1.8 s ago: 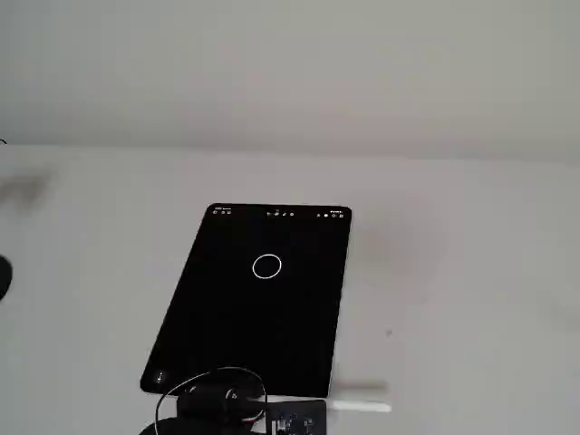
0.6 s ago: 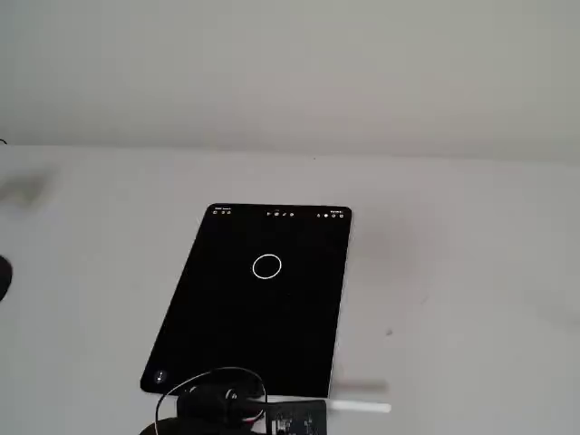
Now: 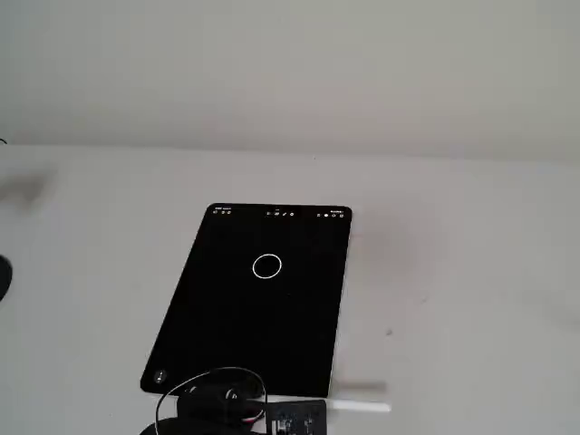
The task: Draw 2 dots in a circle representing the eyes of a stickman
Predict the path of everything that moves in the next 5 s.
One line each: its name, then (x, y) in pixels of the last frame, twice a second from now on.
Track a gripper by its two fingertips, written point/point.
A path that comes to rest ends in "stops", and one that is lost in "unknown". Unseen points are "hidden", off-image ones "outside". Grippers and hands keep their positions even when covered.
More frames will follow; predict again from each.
white stylus: (318, 403) (294, 330) (282, 287) (271, 243) (259, 200) (260, 202) (260, 204) (260, 206) (263, 202) (278, 192) (277, 198)
black robot gripper: (301, 408)/(301, 400) (281, 343)/(276, 332) (276, 307)/(269, 299) (271, 271)/(261, 266) (266, 235)/(253, 234) (267, 237)/(254, 236) (268, 240)/(255, 239) (268, 241)/(256, 240) (269, 237)/(256, 237) (280, 229)/(267, 226) (280, 233)/(267, 232)

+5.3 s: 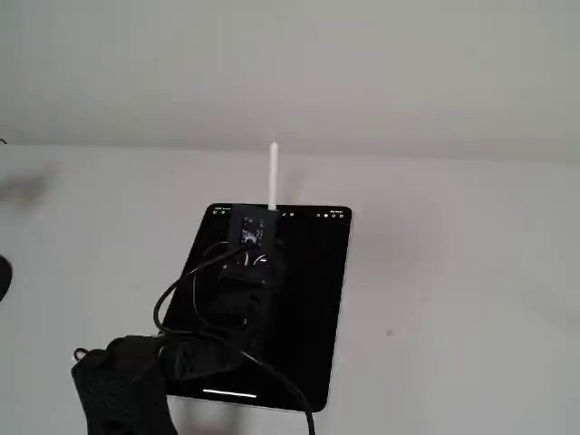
white stylus: (273, 203) (273, 207) (273, 205) (278, 199) (300, 181) (306, 236) (304, 324) (310, 390) (313, 405) stops
black robot gripper: (278, 238)/(266, 237) (279, 242)/(266, 242) (279, 240)/(266, 239) (281, 235)/(269, 233) (290, 208)/(281, 201) (286, 250)/(282, 239) (284, 332)/(283, 321) (292, 395)/(292, 385) (296, 410)/(296, 401) stops

